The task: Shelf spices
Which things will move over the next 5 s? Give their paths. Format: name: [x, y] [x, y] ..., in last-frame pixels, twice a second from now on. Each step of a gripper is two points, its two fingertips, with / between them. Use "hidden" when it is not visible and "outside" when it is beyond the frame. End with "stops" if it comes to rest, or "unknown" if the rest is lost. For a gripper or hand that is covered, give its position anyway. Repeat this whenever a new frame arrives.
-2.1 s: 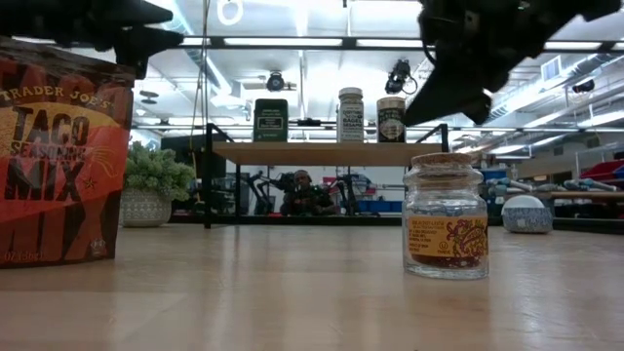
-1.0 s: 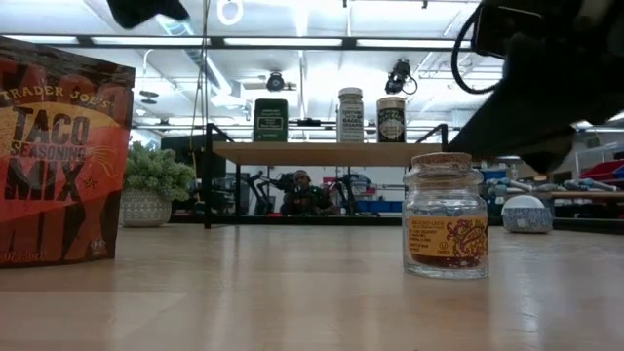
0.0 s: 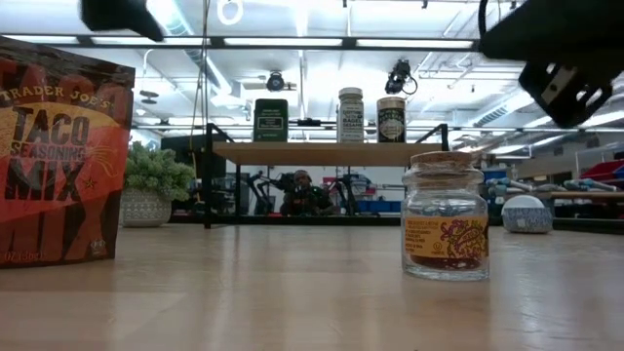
robot's left gripper: [166, 40]/outside [58, 31]/outside outside outside outside outside outside outside outside outside outside
robot's right gripper: [488, 50]/[488, 50] outside outside outside outside outside outside outside outside outside outside

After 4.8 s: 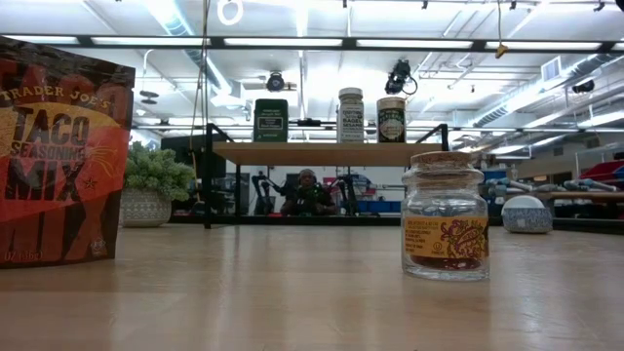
yellow-lidded spice bottle: hidden hidden hidden [276, 31] [286, 52] [296, 74] [303, 82] [301, 87] [309, 98] [313, 106] [310, 111]
robot's left gripper: outside outside outside [271, 33]/[270, 8] [279, 57]/[272, 47] [292, 81]/[287, 76] [306, 81]/[303, 79] [298, 85]/[295, 82] [310, 85]/[306, 81] [308, 112]/[305, 111] [309, 111]/[307, 111]
robot's right gripper: outside outside outside [543, 35]/[543, 36] [521, 85]/[521, 85] [518, 81]/[518, 82] [497, 43]/[497, 44] [491, 33]/[490, 34] stops

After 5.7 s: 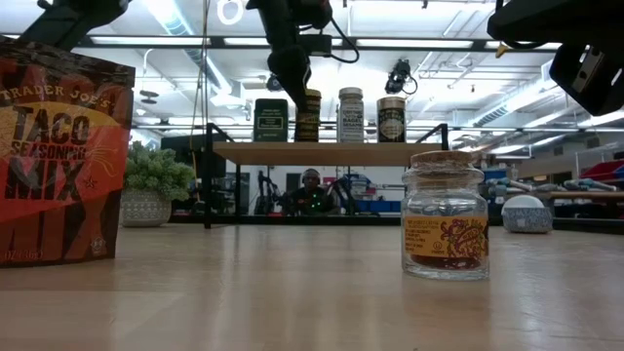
robot's left gripper: [308, 110]/[306, 111] [309, 109]/[307, 111] [311, 107]/[309, 111] [313, 94]/[312, 98] [297, 80]/[297, 77] [307, 54]/[303, 29] [328, 9]/outside [291, 78]/[270, 37] [170, 30]/outside [137, 43]/outside [160, 14]/outside
robot's right gripper: [492, 34]/[492, 35] [492, 33]/[492, 35] [492, 33]/[492, 35] [492, 34]/[492, 35] [493, 36]/[492, 37] [493, 36]/[492, 37] [493, 36]/[493, 36] [514, 26]/[514, 27] [514, 27]/[513, 27] [514, 27]/[513, 28] [509, 29]/[508, 30]

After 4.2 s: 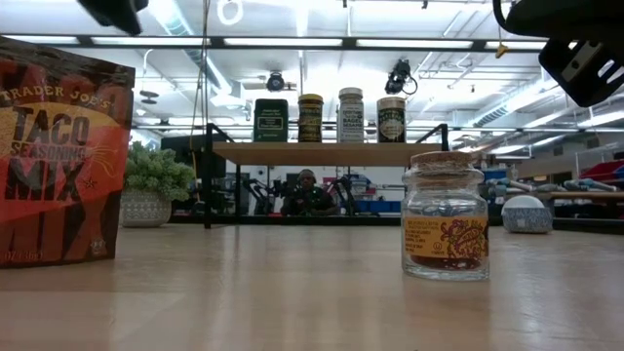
robot's left gripper: [143, 34]/outside [159, 20]/outside [130, 17]/outside outside outside outside outside outside outside outside outside
robot's right gripper: [514, 26]/[513, 28] [511, 29]/[510, 31] [507, 23]/[506, 25] [519, 12]/[518, 13] [533, 6]/[532, 8] [535, 6]/[534, 8] [491, 12]/[490, 15] outside outside outside [595, 9]/[593, 13]

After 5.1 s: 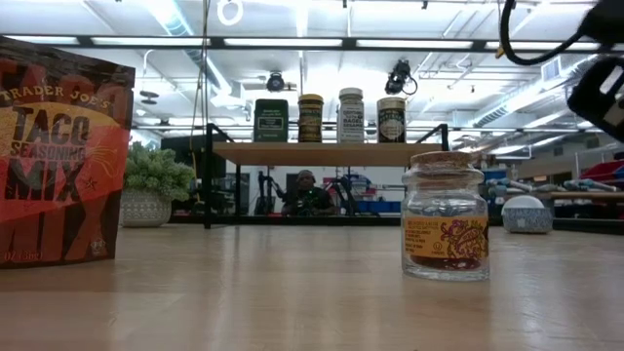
orange taco seasoning pouch: [57, 156] [152, 167] [192, 171] [192, 171] [192, 171] [192, 171] [197, 171] [209, 172] [214, 173] [214, 173] hidden
green oregano jar: hidden [42, 171] [110, 172] [90, 169] [82, 168] [90, 168] [112, 170] [137, 175] [147, 176] [155, 174] [193, 173]
robot's left gripper: outside [71, 206]/[46, 207] [153, 194]/[143, 186] [107, 131]/[76, 107] [50, 76]/outside [72, 154]/[38, 123] [95, 185]/[91, 165] [88, 185]/[87, 155] [72, 220]/[75, 211] [117, 212]/[128, 205] [185, 124]/[183, 76]
robot's right gripper: [599, 28]/[597, 32] [601, 6]/[599, 10] outside outside outside outside outside outside outside outside outside

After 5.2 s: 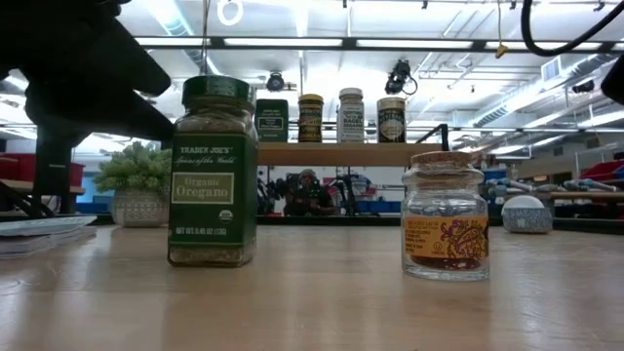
green oregano jar: [215, 173] [215, 173] [225, 172] [240, 172] [240, 172] [240, 172] [242, 172] [278, 172] stops
robot's left gripper: [175, 133]/[166, 85] [173, 159]/[149, 153] [202, 151]/[173, 139] [209, 122]/[182, 90] [219, 55]/outside [224, 108]/[220, 77] [222, 112]/[218, 82] [265, 103]/[268, 71] [284, 93]/[284, 57] [316, 69]/[319, 22] [337, 60]/outside
robot's right gripper: outside outside outside outside/[606, 0] [604, 5]/[602, 9] outside/[622, 5] outside outside outside outside outside

